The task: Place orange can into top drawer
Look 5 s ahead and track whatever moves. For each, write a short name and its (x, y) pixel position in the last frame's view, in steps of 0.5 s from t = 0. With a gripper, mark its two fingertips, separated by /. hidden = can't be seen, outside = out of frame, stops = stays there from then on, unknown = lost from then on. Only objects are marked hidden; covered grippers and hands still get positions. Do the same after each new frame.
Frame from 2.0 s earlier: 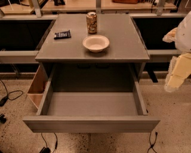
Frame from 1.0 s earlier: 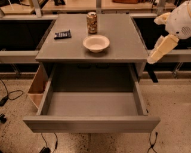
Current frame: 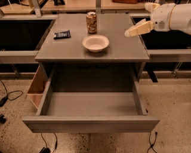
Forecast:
robot gripper: (126, 34)/(146, 6) (121, 29)/(142, 2) (117, 26)/(138, 1) (106, 22)/(128, 5) (97, 17)/(121, 6) (94, 18)/(117, 7) (90, 19)/(114, 8) (86, 21)/(109, 11) (83, 21)/(104, 12) (83, 19)/(96, 13) (85, 18)/(91, 13)

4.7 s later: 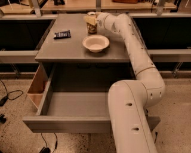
orange can: (92, 23) (92, 22) (93, 21) (97, 17) (104, 11) (114, 19) (123, 37) (125, 52) (123, 57) (120, 61) (117, 71)
robot gripper: (84, 18)/(92, 13) (85, 18)/(91, 13) (87, 16)/(92, 12) (91, 11)/(96, 8) (98, 5)/(103, 0) (108, 15)/(113, 7) (116, 35)/(120, 26) (119, 50)/(123, 41) (118, 55)/(121, 46) (115, 60)/(118, 51) (111, 70)/(114, 60)

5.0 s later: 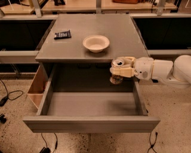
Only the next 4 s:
orange can: (117, 71) (111, 80) (106, 88) (103, 96) (101, 102) (101, 102) (101, 102) (103, 103) (103, 103)
robot gripper: (111, 70)/(114, 60) (104, 81)/(108, 69) (100, 90)/(103, 78) (96, 97)/(99, 86) (94, 102)/(97, 91) (94, 102)/(97, 91) (94, 101)/(98, 90) (94, 108)/(103, 86) (95, 111)/(105, 84)

